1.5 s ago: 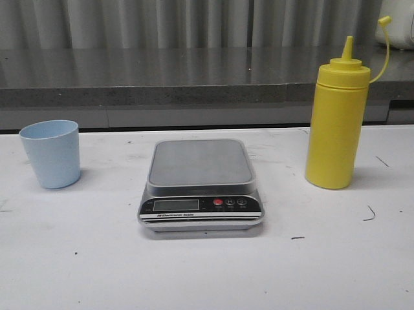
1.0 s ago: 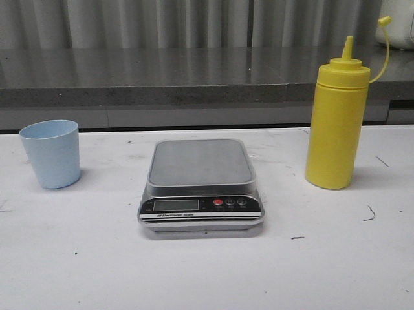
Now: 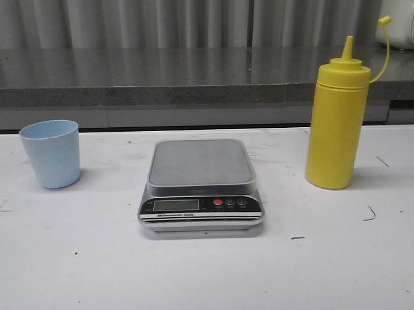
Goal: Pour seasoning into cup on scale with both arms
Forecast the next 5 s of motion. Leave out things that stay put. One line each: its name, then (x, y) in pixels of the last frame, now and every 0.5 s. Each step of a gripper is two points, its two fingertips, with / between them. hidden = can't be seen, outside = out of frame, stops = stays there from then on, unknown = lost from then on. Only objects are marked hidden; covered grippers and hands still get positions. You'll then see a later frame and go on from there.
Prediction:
light blue plastic cup: (52, 154) (52, 154) (52, 154) (52, 154) (52, 154) (52, 154) (52, 154) (52, 154) (52, 154) (53, 153) (76, 137)
robot's left gripper: outside outside outside outside outside outside outside outside/(19, 126) outside/(37, 140) (4, 146)/(21, 146) (8, 139)/(9, 139)

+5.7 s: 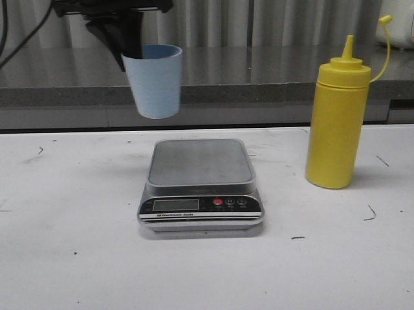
light blue plastic cup: (154, 81) (195, 104) (195, 125) (193, 128) stops
robot's left gripper: (107, 64)/(109, 64) (162, 87)/(163, 87) (163, 113)/(164, 113) (160, 112)/(168, 113) (141, 48)/(168, 50) outside outside stops

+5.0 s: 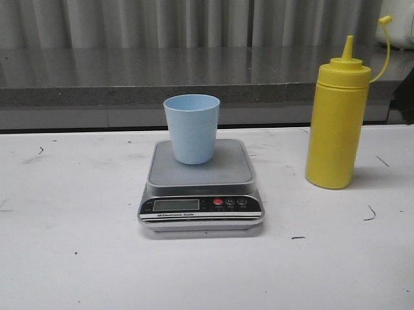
yellow squeeze bottle: (337, 121) (337, 121) (337, 121) (337, 121) (336, 119) (336, 96) (306, 68) (270, 41) (275, 53) (277, 53) (278, 49)
robot's right gripper: outside (381, 151)/outside (338, 155)/(385, 148) (312, 129)/(354, 124) (308, 131)/(342, 128) (309, 122)/(344, 117) (299, 97)/(326, 72) (263, 73)/(276, 41) (277, 83)/(276, 50) (296, 87)/(285, 56) (287, 68)/(275, 36)

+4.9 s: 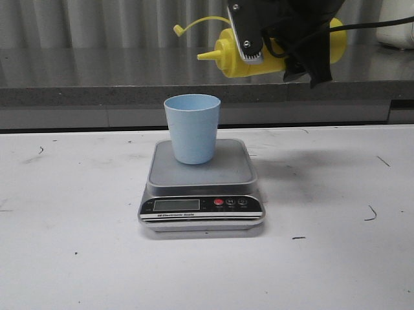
yellow squeeze bottle: (278, 48) (277, 52) (279, 51) (336, 39) (391, 28) (390, 69) (369, 103) (359, 107) (357, 112) (360, 114) (361, 114)
robot's right gripper: (290, 68)/(278, 37) (288, 70)/(274, 39) (290, 72)/(280, 40) (295, 36)/(309, 2) (362, 44)/(396, 29) (364, 85)/(398, 78) (339, 123)/(369, 118) (330, 117)/(360, 112) (326, 123)/(356, 117) (324, 124)/(359, 120) (339, 142)/(378, 137)

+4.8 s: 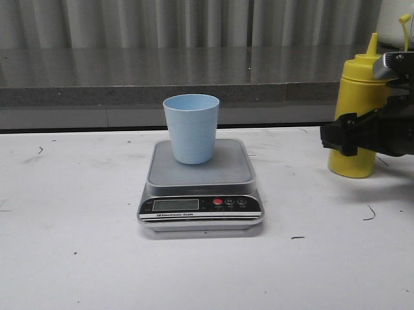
robot's right gripper: (330, 131)/(368, 126) (371, 147)/outside outside outside outside stops

